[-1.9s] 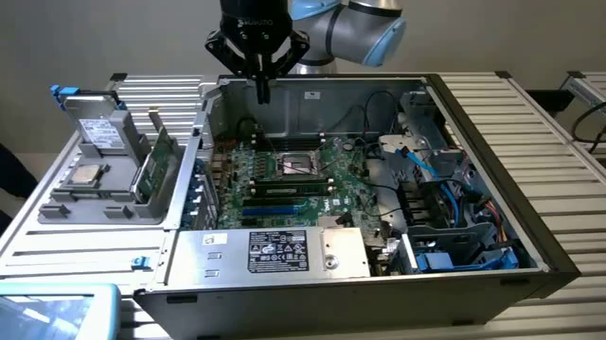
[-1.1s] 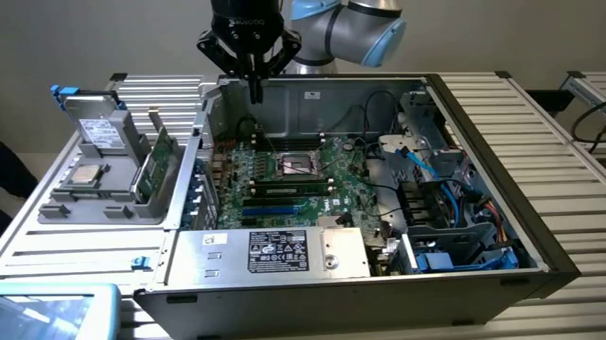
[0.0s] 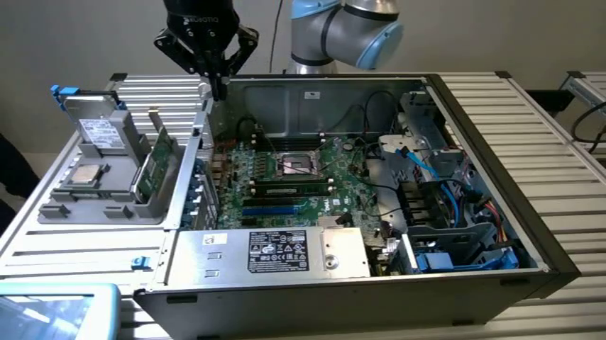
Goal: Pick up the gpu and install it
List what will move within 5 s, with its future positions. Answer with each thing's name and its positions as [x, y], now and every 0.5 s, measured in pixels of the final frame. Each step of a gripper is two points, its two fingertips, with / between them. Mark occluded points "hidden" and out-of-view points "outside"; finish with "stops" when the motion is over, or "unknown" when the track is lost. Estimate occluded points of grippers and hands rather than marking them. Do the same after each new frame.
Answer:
gripper: [222, 96]/[221, 96] [207, 96]/[206, 96] [191, 96]/[190, 96] [176, 96]/[175, 96] [161, 97]/[160, 97] [146, 97]/[145, 97] [131, 98]/[130, 97] [118, 97]/[117, 97] stops

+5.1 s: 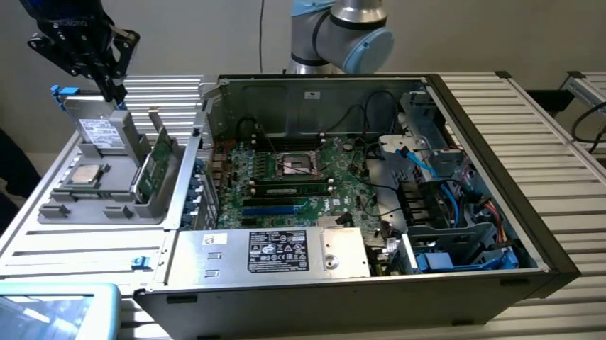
gripper: [119, 98]/[115, 97] [125, 97]/[109, 97] [128, 99]/[105, 99] [126, 105]/[103, 105] [129, 110]/[106, 109] [131, 115]/[109, 114] [132, 120]/[111, 120] [134, 126]/[113, 125] [136, 131]/[115, 130] [139, 136]/[119, 134] [142, 140]/[121, 139]

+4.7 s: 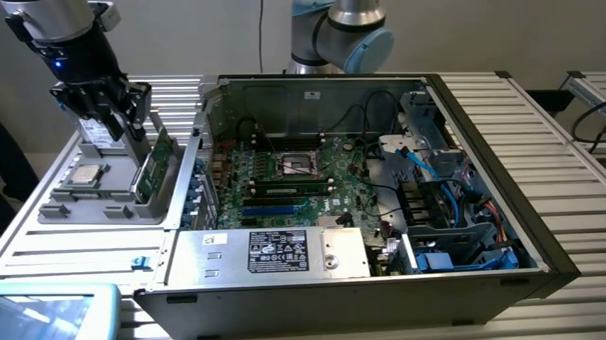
gripper: [141, 137]/[120, 136] [142, 142]/[122, 141] [144, 147]/[124, 146] [145, 151]/[126, 150] [148, 153]/[128, 152] [149, 154]/[129, 154] [151, 157]/[131, 157] [152, 158]/[133, 158] [154, 161]/[135, 161] [156, 165]/[137, 164] [158, 168]/[139, 167]

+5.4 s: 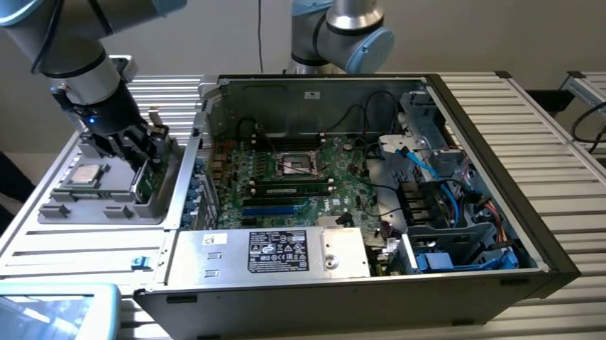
green graphics card: [152, 165] [152, 165] [152, 165] [152, 165] [152, 165] [152, 165] [151, 163] [148, 157] [145, 152] [141, 146] [137, 137]
gripper: [159, 169]/[141, 168] [160, 169]/[142, 169] [161, 169]/[142, 169] [161, 170]/[143, 170] [161, 171]/[143, 171] [160, 172]/[145, 171] [158, 172]/[148, 172] [157, 170]/[147, 170] [153, 162]/[143, 161] [149, 153]/[138, 152] [144, 143]/[133, 143]

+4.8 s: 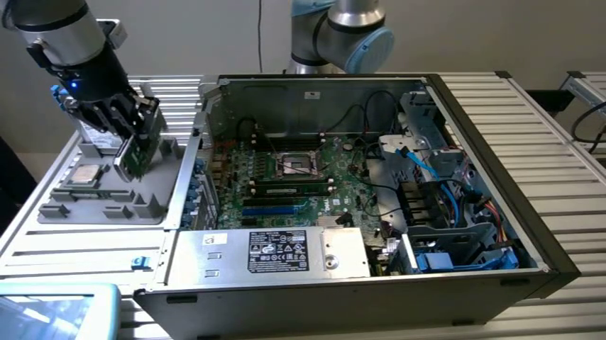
green graphics card: [139, 141] [134, 131] [129, 121] [124, 110] [122, 99] [122, 90] [124, 83] [136, 81] [151, 80] [166, 81] [182, 82]
gripper: [146, 147]/[135, 147] [141, 137]/[130, 136] [136, 126]/[125, 126] [132, 115]/[120, 115] [130, 103]/[117, 103] [131, 91]/[118, 91] [132, 85]/[119, 84] [144, 81]/[130, 80] [159, 80]/[145, 79] [175, 81]/[161, 80] [191, 82]/[177, 81]

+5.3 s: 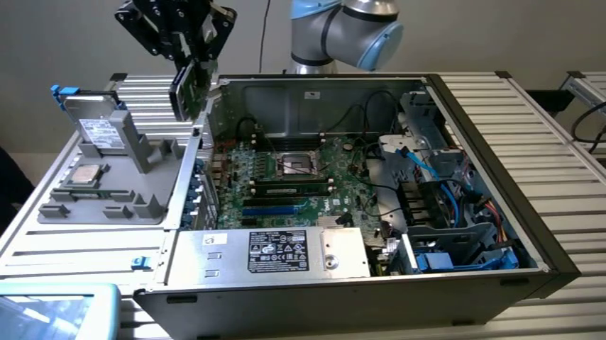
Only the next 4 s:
green graphics card: [192, 82] [208, 83] [225, 84] [242, 85] [259, 86] [276, 87] [293, 88] [310, 88] [327, 89]
gripper: [201, 82]/[187, 81] [218, 82]/[204, 81] [234, 82]/[220, 81] [251, 84]/[238, 83] [268, 85]/[254, 84] [284, 86]/[271, 85] [301, 86]/[287, 85] [317, 86]/[303, 85] [333, 87]/[319, 86]

